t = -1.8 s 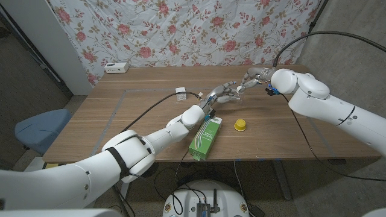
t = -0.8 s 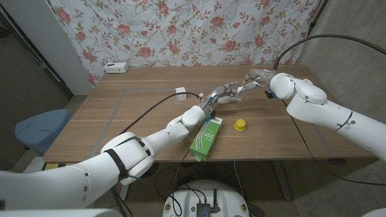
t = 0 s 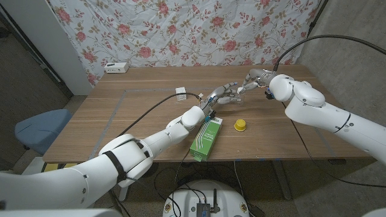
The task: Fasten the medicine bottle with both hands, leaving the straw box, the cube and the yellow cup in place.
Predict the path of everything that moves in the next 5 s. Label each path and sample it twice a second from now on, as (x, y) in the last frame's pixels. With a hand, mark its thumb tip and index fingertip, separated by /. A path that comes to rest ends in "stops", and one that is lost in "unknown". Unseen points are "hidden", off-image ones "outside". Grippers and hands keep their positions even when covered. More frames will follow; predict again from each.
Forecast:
robot's right hand: (239, 90) (239, 90) (238, 91) (238, 90) (238, 89) (239, 87) (238, 86) (237, 86) (236, 83) (234, 84) (234, 86)

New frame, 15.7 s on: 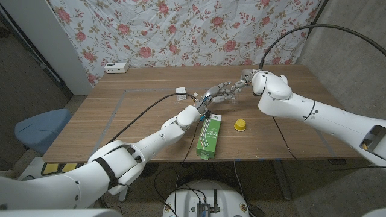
clear medicine bottle: (233, 96) (233, 96) (233, 96) (233, 97) (233, 97) (233, 96) (233, 96) (232, 96) (231, 95) (228, 95) (224, 93)
white bottle cap: (235, 90) (235, 90) (235, 90) (235, 90) (235, 90) (235, 90) (235, 90) (234, 89) (233, 89) (230, 87) (226, 87)
left robot hand: (235, 98)/(230, 83) (235, 98)/(230, 83) (235, 98)/(230, 83) (235, 98)/(230, 83) (235, 99)/(230, 83) (234, 98)/(230, 83) (234, 98)/(230, 83) (233, 97)/(229, 82) (233, 97)/(228, 81) (230, 96)/(224, 80) (226, 95)/(220, 79)
right robot hand: (230, 89)/(238, 90) (230, 88)/(237, 91) (230, 87)/(237, 92) (231, 87)/(236, 92) (231, 88)/(237, 92) (230, 88)/(237, 90) (231, 89)/(238, 87) (232, 88)/(237, 85) (233, 88)/(237, 82) (230, 87)/(236, 78) (230, 83)/(237, 75)

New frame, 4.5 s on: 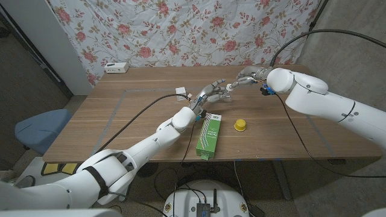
clear medicine bottle: (228, 95) (224, 93) (218, 93) (212, 93) (206, 94) (201, 95) (197, 97) (192, 99) (188, 101) (186, 103) (182, 105)
white bottle cap: (230, 87) (226, 87) (220, 86) (213, 86) (208, 87) (203, 88) (197, 90) (192, 92) (188, 94) (185, 96) (182, 98)
left robot hand: (230, 96)/(224, 80) (226, 95)/(220, 79) (220, 95)/(214, 79) (214, 96)/(207, 79) (208, 97)/(202, 80) (204, 98)/(197, 81) (200, 100)/(192, 83) (196, 101)/(187, 85) (192, 103)/(183, 86) (188, 105)/(180, 88) (185, 108)/(176, 90)
right robot hand: (230, 87)/(236, 78) (230, 83)/(237, 75) (230, 79)/(238, 73) (231, 75)/(240, 71) (234, 72)/(242, 75) (238, 71)/(244, 83) (241, 71)/(243, 85) (245, 72)/(243, 86) (249, 73)/(243, 86) (250, 74)/(243, 86) (250, 75)/(242, 87)

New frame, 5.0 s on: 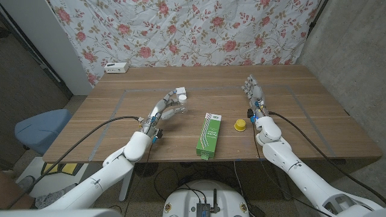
clear medicine bottle: (182, 105) (181, 108) (179, 110) (179, 111) (178, 113) stops
white bottle cap: (182, 98) (181, 101) (179, 103) (179, 105) (178, 107) stops
left robot hand: (185, 108)/(176, 90) (183, 111)/(174, 93) (181, 113)/(173, 96) (180, 114)/(172, 98) (180, 116)/(172, 99) (180, 117)/(172, 101) (180, 118)/(172, 102) (180, 117)/(171, 101) (178, 116)/(169, 100) (177, 114)/(168, 98) (177, 112)/(167, 96)

